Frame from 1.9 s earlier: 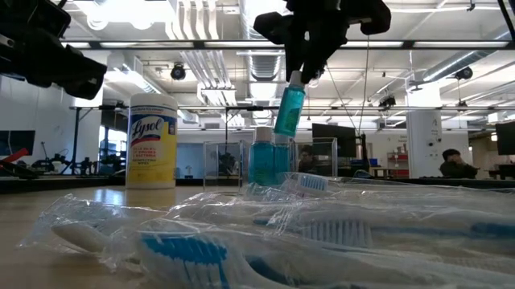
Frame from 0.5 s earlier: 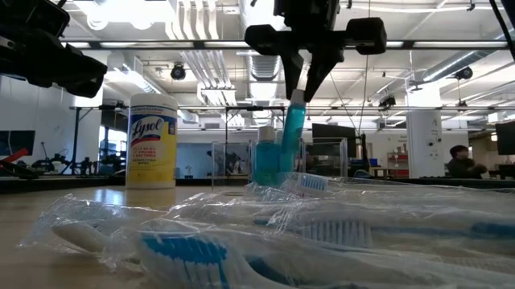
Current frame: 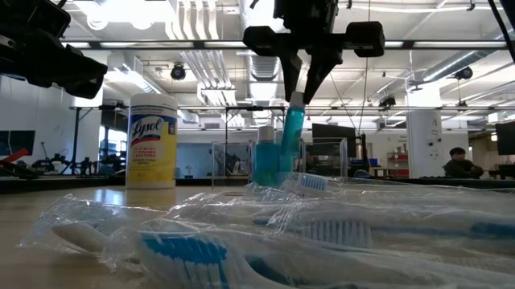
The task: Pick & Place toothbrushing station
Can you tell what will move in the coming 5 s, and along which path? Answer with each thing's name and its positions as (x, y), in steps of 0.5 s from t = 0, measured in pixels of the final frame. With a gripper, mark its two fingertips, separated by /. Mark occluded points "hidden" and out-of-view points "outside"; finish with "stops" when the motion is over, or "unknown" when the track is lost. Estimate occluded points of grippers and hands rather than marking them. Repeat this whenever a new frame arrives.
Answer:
small blue mouthwash bottle: (293, 126) (292, 141) (293, 153) (293, 160) stops
small blue mouthwash bottle: (266, 159) (269, 159) (272, 159) (274, 160) stops
robot's left gripper: (102, 78)/(101, 77) (102, 78)/(101, 77) (102, 79)/(101, 78) (102, 79)/(101, 78) (102, 79)/(101, 78) (111, 101)/(110, 101) (141, 104)/(141, 104) (171, 132)/(171, 132) (199, 154)/(199, 154) (220, 163)/(221, 163) (222, 165)/(223, 165)
robot's right gripper: (303, 101)/(292, 100) (301, 119)/(290, 118) (302, 129)/(290, 128) (303, 126)/(284, 125) (304, 53)/(294, 57) (292, 54)/(290, 57) (322, 103)/(322, 103) (348, 136)/(348, 136) (355, 154)/(355, 154) (350, 154)/(350, 154) (347, 163)/(347, 163)

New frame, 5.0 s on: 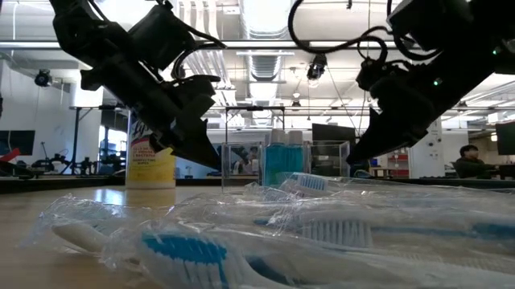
wrapped gray and white toothbrush: (358, 192) (358, 192) (358, 192) (358, 192) (358, 192) (358, 192) (358, 192) (358, 192) (358, 192) (348, 152) (317, 60)
robot's left gripper: (222, 165)/(223, 165) (222, 165)/(223, 165) (204, 134)/(204, 134) (155, 46)/(155, 45) (130, 46)/(129, 45) (122, 61)/(120, 59) (122, 62)/(120, 62) (121, 64)/(120, 63) (118, 76)/(116, 75) (120, 69)/(119, 68) (121, 65)/(120, 63)
robot's right gripper: (347, 163)/(347, 163) (348, 166)/(348, 166) (347, 157)/(347, 157) (337, 57)/(337, 57) (343, 58)/(343, 58) (400, 129)/(400, 129) (378, 154)/(378, 156) (352, 198)/(355, 193) (357, 203)/(357, 200) (343, 143)/(343, 143) outside

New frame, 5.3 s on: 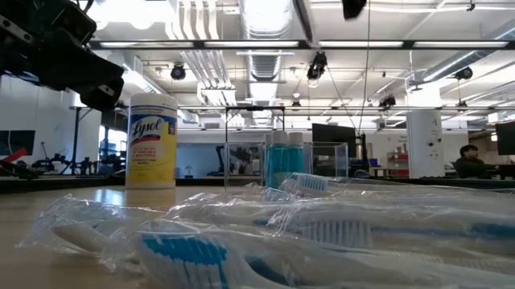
wrapped gray and white toothbrush: (299, 5) (315, 63) (314, 88) (313, 114) (314, 122) (314, 125) (312, 131) (310, 137) (307, 143) stops
robot's right gripper: outside (317, 65)/(317, 65) (315, 102)/(315, 102) (313, 115)/(313, 115) (314, 121)/(314, 121) (314, 125)/(314, 125) (313, 127)/(314, 128) (309, 79)/(313, 85) outside outside outside

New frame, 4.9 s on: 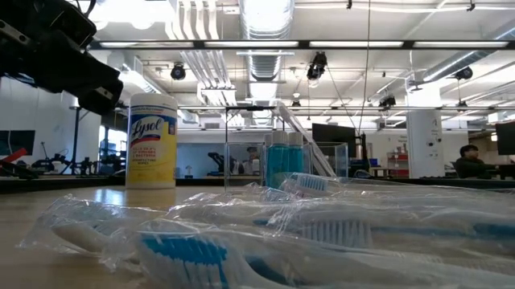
wrapped blue and white toothbrush: (409, 197) (409, 197) (409, 197) (409, 197) (409, 197) (398, 175) (378, 117) (348, 2) (298, 6) (290, 10) (275, 144)
robot's left gripper: (116, 67)/(116, 67) (110, 77)/(110, 76) (111, 81)/(111, 80) (112, 82)/(112, 81) (114, 82)/(114, 82) (115, 82)/(114, 81) (121, 56)/(120, 55) outside outside outside outside
robot's right gripper: outside (432, 62)/(432, 62) (426, 147)/(421, 149) (420, 182)/(414, 182) (421, 199)/(416, 199) (424, 214)/(421, 212) (370, 108)/(370, 108) outside outside outside outside

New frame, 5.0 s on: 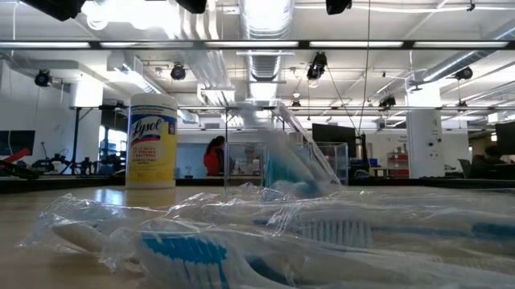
wrapped blue and white toothbrush: (275, 144) (153, 204) stops
wrapped blue and white toothbrush: (407, 197) (441, 199) (441, 199) (441, 199) (442, 198) (396, 134) (317, 27) (264, 9) (249, 9) (243, 10) (236, 11)
robot's right gripper: outside outside (374, 120)/(373, 122) (435, 173)/(425, 177) (462, 238)/(447, 229) (428, 194)/(427, 194) (288, 1)/(287, 3) outside outside outside outside

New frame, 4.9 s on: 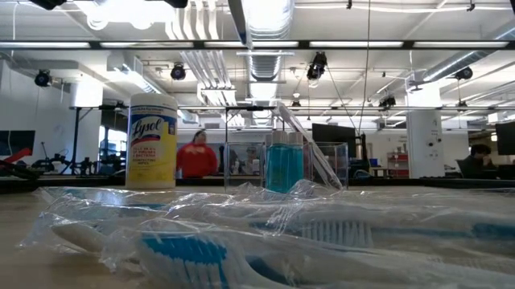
wrapped blue and white toothbrush: (237, 11) (230, 9) (223, 7) (215, 16) (206, 31) (197, 47) (228, 94) (247, 125) (250, 133) (256, 141) (257, 142)
robot's left gripper: outside outside outside outside (139, 11)/(139, 10) (193, 37)/(193, 37) (241, 76)/(241, 76) (245, 122)/(245, 122) (242, 116)/(245, 111) (221, 58)/(216, 45) (188, 74)/(188, 73)
robot's right gripper: outside outside outside outside (354, 5)/(354, 5) (355, 26)/(355, 26) (355, 26)/(355, 26) (356, 27)/(356, 27) (356, 29)/(356, 29) (357, 28)/(357, 28) (360, 26)/(360, 26)

